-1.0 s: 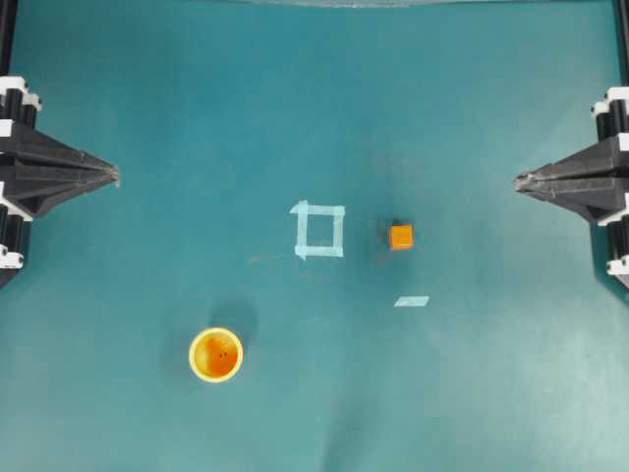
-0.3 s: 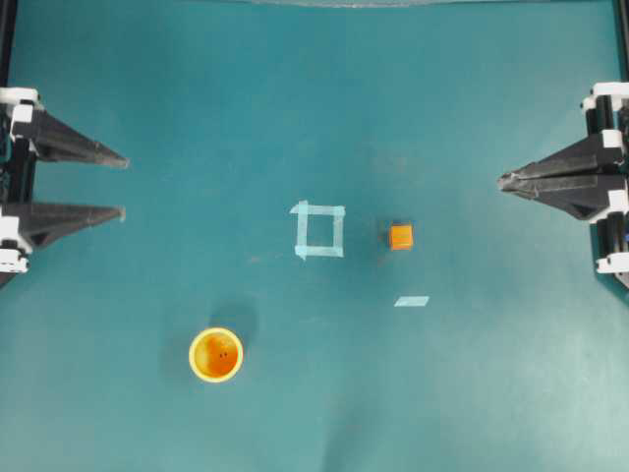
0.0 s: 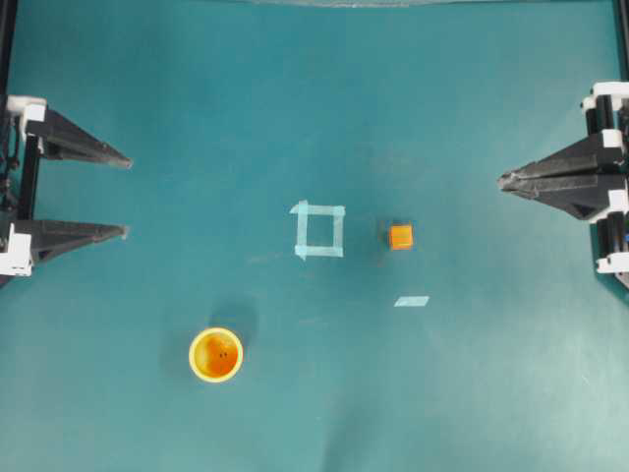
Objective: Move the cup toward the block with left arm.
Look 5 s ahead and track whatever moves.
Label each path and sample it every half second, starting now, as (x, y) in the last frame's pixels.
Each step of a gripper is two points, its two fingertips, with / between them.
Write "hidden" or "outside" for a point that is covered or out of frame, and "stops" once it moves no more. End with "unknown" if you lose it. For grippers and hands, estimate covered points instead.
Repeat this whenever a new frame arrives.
orange cup: (216, 355) (216, 355) (216, 355) (216, 355) (216, 355) (221, 367) (222, 367) (254, 346) (302, 294) (362, 222) (401, 186)
robot's left gripper: (129, 154)/(122, 234) (150, 212)/(131, 290) (202, 282)/(176, 353) (208, 306)/(180, 373) (214, 316)/(191, 381) (242, 342)/(218, 406) (255, 348)/(233, 408) (270, 349)/(252, 403) (334, 268)/(329, 325) (394, 205)/(400, 261) (421, 156)/(432, 208)

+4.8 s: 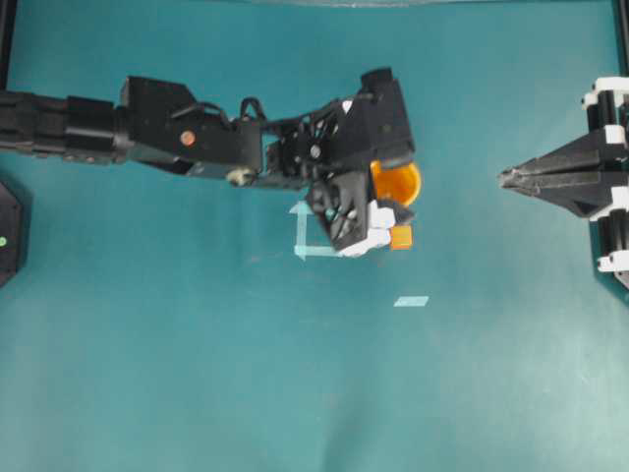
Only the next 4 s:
orange cup: (395, 182) (408, 192) (413, 198) (414, 201) (419, 202) stops
robot's left gripper: (409, 162)/(420, 216) (426, 171)/(437, 224) (429, 179)/(439, 232) (430, 182)/(440, 236) (433, 183)/(443, 236) stops

